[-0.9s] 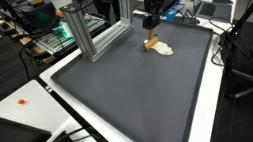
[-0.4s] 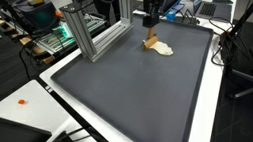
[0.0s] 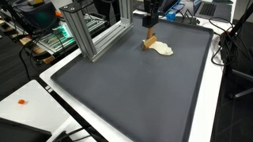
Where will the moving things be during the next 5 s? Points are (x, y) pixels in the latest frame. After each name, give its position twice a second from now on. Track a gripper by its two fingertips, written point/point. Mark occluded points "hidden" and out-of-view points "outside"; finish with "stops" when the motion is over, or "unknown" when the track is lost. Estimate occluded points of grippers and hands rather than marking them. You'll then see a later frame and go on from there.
wooden dough roller: (149, 39) (148, 38) (147, 38) (147, 37) (147, 32) (141, 19) (132, 12) (124, 5) (121, 4) (119, 5) (117, 7)
black robot gripper: (148, 26)/(154, 22) (146, 26)/(152, 22) (145, 25)/(151, 22) (145, 24)/(151, 20) (145, 18)/(151, 15) (140, 3)/(145, 1) outside outside outside outside outside

